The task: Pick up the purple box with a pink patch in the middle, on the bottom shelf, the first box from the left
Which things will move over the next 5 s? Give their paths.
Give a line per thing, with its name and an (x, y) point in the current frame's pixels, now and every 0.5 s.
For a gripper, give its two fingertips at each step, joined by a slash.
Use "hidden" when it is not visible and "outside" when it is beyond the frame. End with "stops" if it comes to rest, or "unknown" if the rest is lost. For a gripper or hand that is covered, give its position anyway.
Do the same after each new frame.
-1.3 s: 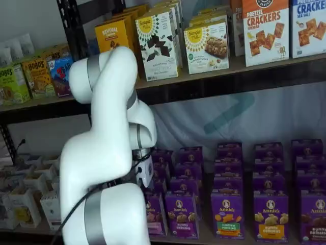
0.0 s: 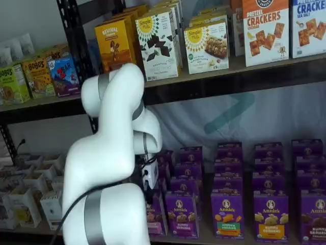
purple box with pink patch: (151, 214) (151, 214) (151, 214) (151, 214) (151, 214) (151, 214) (151, 214) (151, 216) (150, 217) (149, 218) (148, 220)
gripper: (150, 202)/(156, 188) (151, 207)/(156, 192) (152, 213)/(157, 198) (152, 214)/(157, 200) (153, 213)/(156, 202) (153, 212)/(156, 202) (153, 211)/(155, 203) (152, 210)/(154, 204) (152, 211)/(154, 205) (151, 212)/(153, 206) (150, 213)/(152, 207)

